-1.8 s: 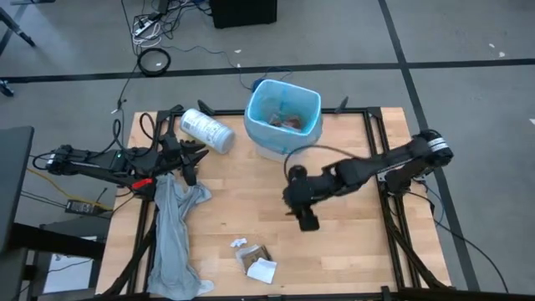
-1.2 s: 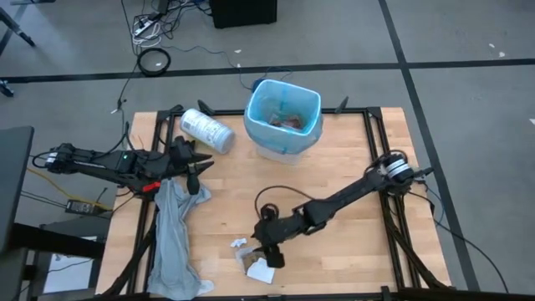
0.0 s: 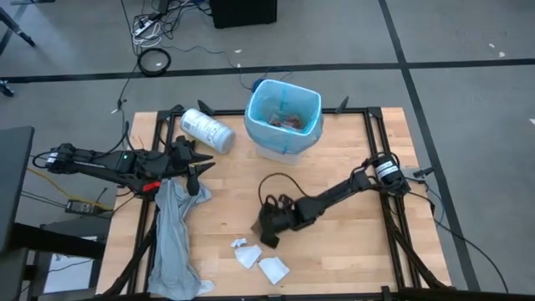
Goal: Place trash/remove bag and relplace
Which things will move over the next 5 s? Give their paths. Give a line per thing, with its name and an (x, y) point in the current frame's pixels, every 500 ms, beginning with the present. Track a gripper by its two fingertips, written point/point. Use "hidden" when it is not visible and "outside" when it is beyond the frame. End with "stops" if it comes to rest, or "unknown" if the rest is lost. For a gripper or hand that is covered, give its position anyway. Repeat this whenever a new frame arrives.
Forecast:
brown cardboard piece: (262, 227) (257, 185) (287, 94) (288, 105) (289, 117) (290, 124) (290, 124) (290, 124) hidden hidden hidden
small white paper scrap: (239, 242) (239, 242) (239, 242) (239, 242) (239, 242) (239, 242) (239, 238) (246, 204) (267, 132) (280, 88) hidden
robot's right gripper: (266, 222)/(266, 222) (264, 176)/(264, 176) (297, 89)/(297, 89) (290, 98)/(298, 88) (267, 205)/(268, 190) (242, 243)/(241, 229) (239, 245)/(241, 232) (238, 227)/(239, 226) (261, 144)/(261, 144) (287, 92)/(289, 90) (277, 116)/(286, 102)

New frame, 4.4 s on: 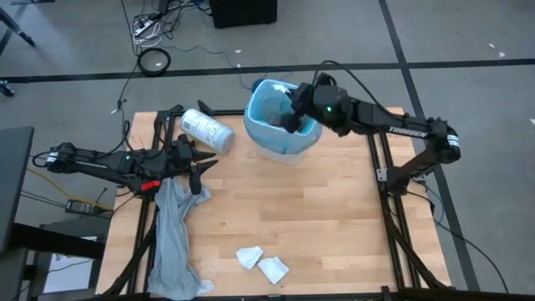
crumpled white paper: (249, 257) (249, 257) (249, 257) (249, 257) (248, 253) (238, 227) (251, 163) (278, 97) (294, 125) hidden hidden
white trash bin: (283, 122) (283, 122) (283, 122) (283, 122) (283, 122) (283, 122) (283, 122) (283, 122) (283, 122) (282, 134) (280, 162)
blue trash bag: (283, 117) (283, 117) (283, 117) (283, 117) (283, 117) (283, 117) (283, 117) (283, 117) (283, 117) (282, 133) (282, 172)
robot's right gripper: (285, 92)/(286, 91) (282, 108)/(290, 95) (263, 220)/(262, 205) (256, 259)/(252, 242) (257, 251)/(256, 241) (240, 226)/(240, 226) (259, 160)/(259, 160) (295, 88)/(295, 88) (296, 93)/(300, 87) (275, 201)/(275, 192) (268, 210)/(269, 198)

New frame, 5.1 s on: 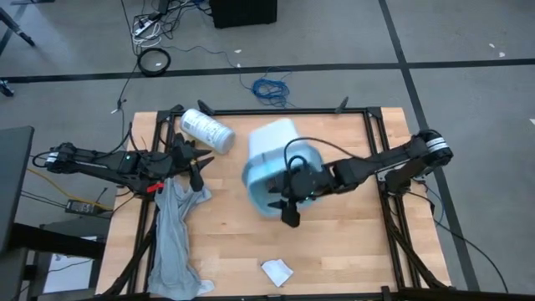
brown cardboard piece: hidden hidden hidden hidden hidden hidden (292, 203) (304, 156) (293, 158) (288, 161) (290, 173)
crumpled white paper: hidden hidden hidden hidden hidden hidden (288, 191) hidden (291, 148) (289, 151) (286, 164)
white trash bin: (280, 167) (295, 164) (299, 165) (299, 165) (301, 161) (305, 153) (295, 187) (304, 154) (292, 150) (285, 150) (284, 158)
blue trash bag: (283, 180) (298, 184) (301, 186) (300, 186) (301, 182) (303, 172) (295, 187) (304, 154) (292, 150) (285, 150) (284, 157)
robot's right gripper: (268, 205)/(269, 193) (272, 153)/(276, 143) (292, 178)/(293, 166) (298, 193)/(298, 180) (302, 197)/(302, 184) (308, 173)/(308, 172) (310, 154)/(310, 154) (312, 130)/(312, 130) (298, 123)/(298, 123) (288, 119)/(288, 119) (287, 124)/(287, 124)

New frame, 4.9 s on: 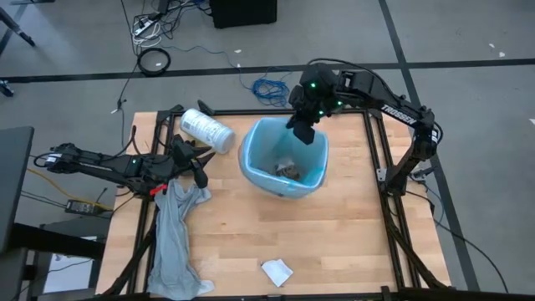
brown cardboard piece: (290, 174) (290, 170) (290, 162) (290, 155) (288, 161) (285, 168) stops
robot's left gripper: (212, 148)/(216, 153) (212, 147)/(216, 153) (212, 147)/(216, 153) (212, 147)/(215, 152) (212, 147)/(215, 152) (212, 147)/(215, 152) (212, 147)/(215, 152) (212, 148)/(216, 154) (212, 149)/(216, 154) (216, 155)/(218, 161) (216, 158)/(219, 163)
robot's right gripper: (287, 124)/(287, 124) (288, 125)/(288, 125) (288, 122)/(288, 122) (289, 118)/(289, 118) (275, 130)/(275, 130) (276, 130)/(276, 126) (270, 120)/(272, 103) (297, 177)/(295, 163) (290, 244)/(292, 228) (263, 278)/(263, 257) (261, 276)/(263, 259)

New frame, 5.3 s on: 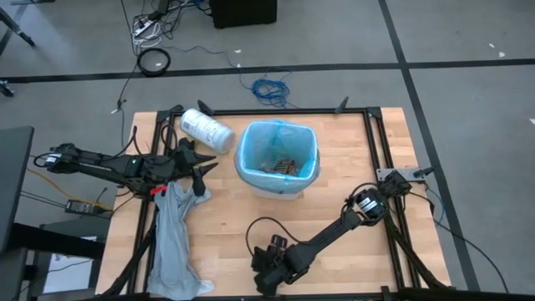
robot's left gripper: (217, 157)/(219, 163) (218, 158)/(220, 164) (217, 153)/(218, 159) (213, 146)/(215, 152) (213, 143)/(215, 149) (217, 146)/(218, 149) (221, 144)/(222, 145) (226, 157)/(226, 157) (227, 156)/(226, 155) stops
robot's right gripper: (264, 271)/(267, 259) (266, 254)/(266, 254) (283, 161)/(283, 161) (283, 131)/(283, 131) (283, 136)/(285, 127) (348, 126)/(353, 119) (344, 144)/(350, 142) (336, 154)/(342, 153) (325, 161)/(330, 159) (318, 158)/(323, 156) (310, 162)/(312, 161)

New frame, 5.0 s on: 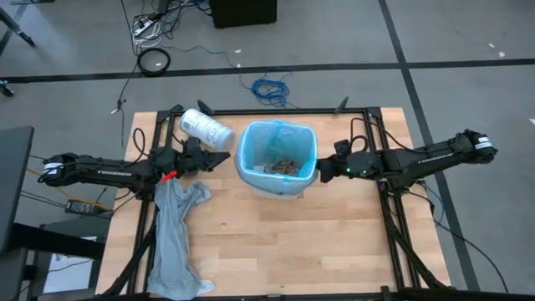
robot's left gripper: (231, 155)/(230, 154) (232, 164)/(232, 163) (235, 159)/(236, 158) (239, 164)/(239, 164) (238, 159)/(238, 159) (238, 158)/(238, 158) (238, 157)/(238, 157) (238, 160)/(238, 160) (234, 156)/(234, 156) (232, 155)/(232, 155) (233, 145)/(233, 144)
robot's right gripper: (310, 162)/(312, 161) (310, 161)/(310, 161) (309, 162)/(309, 162) (309, 163)/(309, 163) (309, 164)/(309, 164) (308, 166)/(309, 165) (308, 167)/(309, 167) (308, 167)/(308, 167) (308, 167)/(308, 167) (313, 167)/(313, 167) (324, 156)/(324, 156)

